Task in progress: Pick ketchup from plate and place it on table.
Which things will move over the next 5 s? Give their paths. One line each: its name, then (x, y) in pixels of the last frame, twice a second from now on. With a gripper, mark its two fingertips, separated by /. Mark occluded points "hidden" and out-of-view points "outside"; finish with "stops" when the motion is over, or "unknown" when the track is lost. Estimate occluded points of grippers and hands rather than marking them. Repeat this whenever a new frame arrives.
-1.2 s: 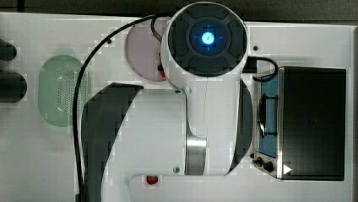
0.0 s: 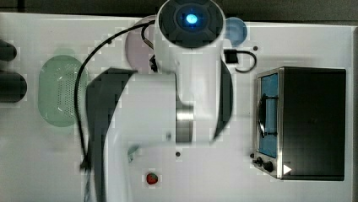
red ketchup bottle: hidden hidden (167, 50) hidden (168, 49) (169, 45) (171, 41) (182, 40) (193, 38) (197, 77) (196, 101)
gripper: (193, 96)/(165, 74) (191, 81)/(165, 69) (190, 60)/(164, 55) (182, 63)/(159, 60) (180, 69)/(158, 67) (177, 64)/(161, 62) (178, 58)/(161, 56) (182, 52)/(162, 48) (195, 63)/(172, 55) (203, 111)/(183, 103) (200, 122)/(182, 115)

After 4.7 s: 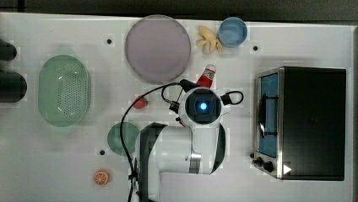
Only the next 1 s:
red ketchup bottle: (198, 97) (194, 104) (191, 109)
gripper: (201, 118)/(183, 111) (201, 126)/(179, 117) (203, 117)/(180, 105)

